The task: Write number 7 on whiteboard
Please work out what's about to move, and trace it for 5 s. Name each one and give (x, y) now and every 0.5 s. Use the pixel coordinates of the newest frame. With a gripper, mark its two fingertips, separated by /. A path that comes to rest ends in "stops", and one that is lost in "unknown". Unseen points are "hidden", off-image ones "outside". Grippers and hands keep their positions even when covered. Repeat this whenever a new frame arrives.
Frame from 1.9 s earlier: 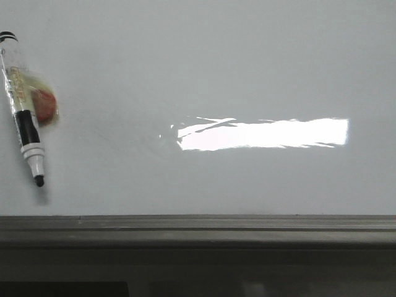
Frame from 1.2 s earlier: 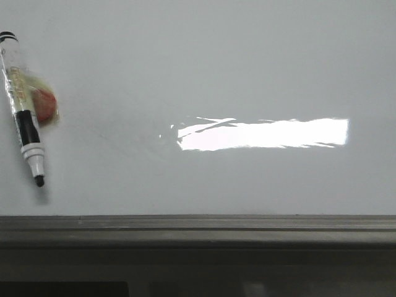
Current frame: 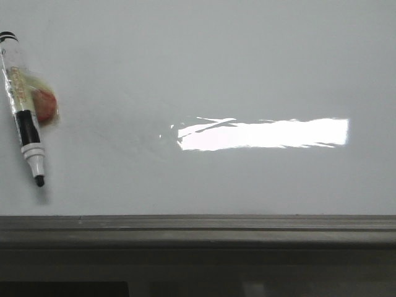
black marker with taped red magnet: (25, 108) (25, 108) (25, 108) (25, 108) (25, 108) (25, 108) (25, 108) (25, 108) (25, 108) (29, 107) (48, 104)
left gripper: outside outside outside outside outside outside outside outside outside (50, 115)/(13, 139) (62, 120)/(42, 131)

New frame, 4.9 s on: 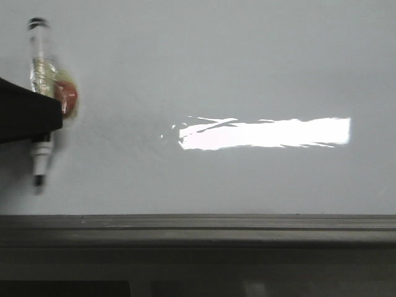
black marker with taped red magnet: (45, 101) (59, 115) (68, 102) (96, 94) (103, 99) (85, 64) (76, 35) (76, 37) (81, 123) (84, 140) (93, 5)
left gripper: (61, 115)/(41, 127) (67, 140)/(46, 149) (67, 135)/(49, 129) (80, 145)/(65, 113) (82, 157)/(68, 117) (77, 117)/(58, 76) (77, 85)/(55, 42) (77, 88)/(56, 45) (57, 143)/(45, 84) (43, 181)/(38, 111) outside
right gripper: outside outside outside outside (114, 10)/(158, 7) outside outside outside outside (70, 100)/(110, 104) outside

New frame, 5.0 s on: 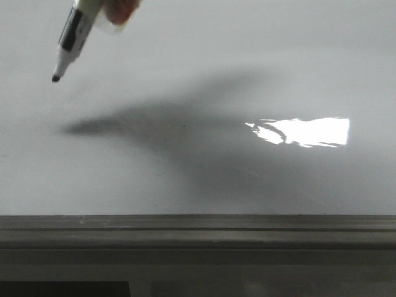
black marker with taped red magnet: (93, 5) (93, 11) (124, 80) (60, 95) (18, 87) (16, 80) (8, 70) (4, 89) (4, 104) stops
left gripper: outside outside outside outside (27, 149)/(3, 133) (28, 146)/(17, 122) (16, 130)/(4, 115) (9, 135)/(0, 127) (16, 126)/(0, 125) outside outside
right gripper: outside outside (127, 53)/(160, 61) (48, 50)/(94, 56) (6, 36)/(55, 39) (3, 19)/(52, 23) (67, 18)/(86, 29) (80, 19)/(93, 31) (79, 17)/(92, 29) outside outside

